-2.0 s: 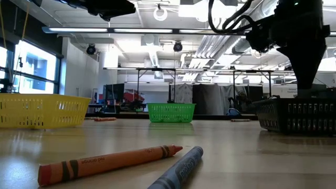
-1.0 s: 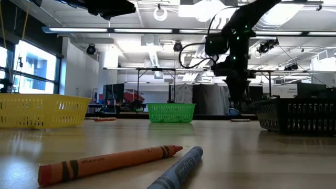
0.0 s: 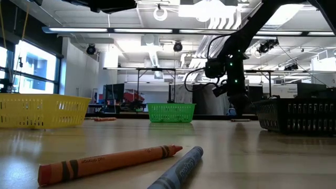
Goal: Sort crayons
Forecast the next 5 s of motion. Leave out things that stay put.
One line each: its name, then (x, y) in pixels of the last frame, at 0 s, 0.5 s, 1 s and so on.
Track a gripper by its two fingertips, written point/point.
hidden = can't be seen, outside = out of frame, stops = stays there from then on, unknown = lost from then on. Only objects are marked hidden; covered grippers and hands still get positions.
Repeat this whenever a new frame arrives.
gray crayon: (240, 120) (241, 120) (241, 120) (230, 110) (195, 88) (165, 83) (165, 94) hidden hidden hidden hidden
robot's left gripper: (137, 5)/(135, 4) (137, 5)/(135, 4) (137, 6)/(135, 4) (136, 7)/(135, 6) (136, 10)/(135, 9) (134, 20)/(133, 18) (134, 19)/(133, 17) (134, 19)/(133, 17) (127, 36)/(128, 35) (106, 72)/(109, 71) (102, 99)/(105, 99)
robot's right gripper: (239, 117)/(239, 116) (240, 121)/(240, 120) (242, 126)/(242, 125) (239, 122)/(239, 122) (191, 88)/(191, 88) (155, 72)/(156, 72) (163, 97)/(164, 97) (161, 93)/(164, 95) (186, 46)/(187, 50) (230, 8)/(230, 14) (240, 12)/(240, 17)

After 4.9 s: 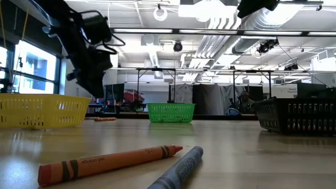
red-orange crayon: (105, 120) (105, 120) (105, 120) (105, 120) (106, 120) (105, 120) (104, 120) (104, 120) (109, 114) (114, 107) (119, 100)
robot's left gripper: (100, 98)/(103, 97) (107, 104)/(109, 105) (105, 116)/(107, 117) (103, 120)/(106, 121) (102, 120)/(105, 121) (103, 117)/(105, 118) (105, 114)/(108, 115) (104, 118)/(107, 119) (103, 120)/(105, 121) (99, 119)/(99, 119) (121, 91)/(121, 91)
robot's right gripper: (239, 12)/(239, 16) (241, 14)/(241, 18) (242, 14)/(242, 18) (242, 14)/(242, 18) (242, 14)/(242, 19) (242, 14)/(242, 19) (242, 14)/(242, 19) (242, 14)/(242, 19) (242, 14)/(242, 19) (243, 14)/(243, 19) (251, 33)/(253, 35)

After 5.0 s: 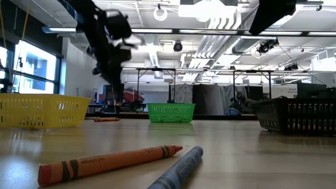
red-orange crayon: (119, 100) (150, 57) (182, 15) (188, 12) (191, 11) (191, 9) (212, 28) (257, 63) (284, 85) hidden hidden
robot's left gripper: (121, 91)/(121, 91) (158, 48)/(158, 48) (183, 16)/(183, 16) (192, 14)/(192, 14) (192, 11)/(192, 11) (193, 7)/(193, 7) (190, 13)/(191, 9) (187, 24)/(188, 19) (187, 24)/(188, 19) (186, 28)/(187, 23) (185, 30)/(186, 26)
robot's right gripper: (251, 33)/(253, 35) (233, 64)/(236, 66) (213, 19)/(214, 25) outside/(201, 5) outside/(186, 4) (182, 2)/(182, 3) (201, 25)/(201, 26) (261, 75)/(261, 75) (278, 85)/(281, 89) outside outside

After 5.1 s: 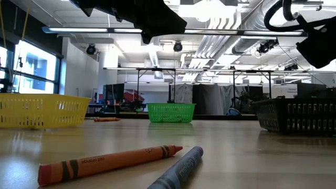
red-orange crayon: hidden hidden hidden (326, 69) (312, 92) hidden hidden hidden hidden hidden hidden
robot's left gripper: (185, 30)/(186, 26) (184, 32)/(185, 28) (183, 35)/(184, 30) (183, 35)/(184, 31) (182, 37)/(183, 33) (178, 45)/(179, 42) (137, 91)/(139, 91) (106, 106)/(108, 107) (99, 114)/(101, 116) (94, 116)/(97, 117) (90, 123)/(92, 124)
robot's right gripper: outside outside outside outside (300, 90)/(300, 90) (308, 92)/(312, 92) (241, 44)/(245, 46) (238, 52)/(242, 53) stops

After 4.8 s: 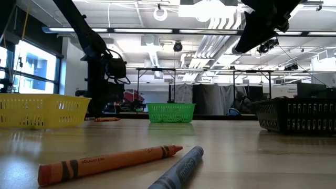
gray crayon: (90, 119) (87, 119) (101, 106) (139, 87) (162, 86) hidden hidden hidden hidden hidden hidden
robot's left gripper: (91, 121)/(94, 123) (91, 121)/(92, 121) (101, 106)/(101, 106) (154, 75)/(154, 75) (169, 85)/(169, 85) (170, 85)/(171, 84) (177, 70)/(178, 65) (139, 50)/(138, 37) (119, 61)/(117, 48) (109, 78)/(102, 66) (135, 98)/(131, 90)
robot's right gripper: (237, 51)/(241, 52) (237, 52)/(242, 52) (241, 54)/(244, 55) (235, 49)/(240, 49) (233, 45)/(237, 46) (231, 48)/(236, 48) (231, 56)/(236, 56) (231, 56)/(236, 56) (229, 55)/(234, 55) (229, 58)/(234, 58) (244, 68)/(248, 67)

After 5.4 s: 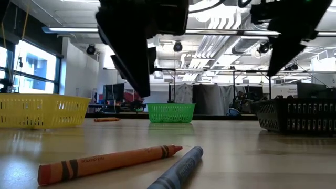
red-orange crayon: (109, 163) (109, 163) (109, 163) (109, 163) (112, 162) (124, 159) (127, 153) (172, 86) (196, 56) (210, 43) (220, 24)
gray crayon: (176, 173) (176, 173) (176, 173) (176, 173) (178, 174) (185, 175) (261, 178) (293, 179) (273, 178) (276, 178) (280, 178)
robot's left gripper: (143, 97)/(141, 89) (160, 92)/(160, 84) (138, 89)/(141, 74) (123, 129)/(123, 127) (121, 164)/(120, 171) (118, 183)/outside (115, 175)/(114, 175) (181, 76)/(181, 76) (190, 62)/(190, 62) (207, 48)/(207, 48) (219, 26)/(219, 26)
robot's right gripper: (268, 77)/(270, 75) (313, 79)/(312, 79) (331, 73)/(327, 75) (329, 72)/(325, 74) (327, 72)/(322, 74) (327, 71)/(322, 74) outside (286, 53)/(286, 57) (260, 63)/(265, 65) (228, 38)/(231, 43) (231, 17)/(232, 24)

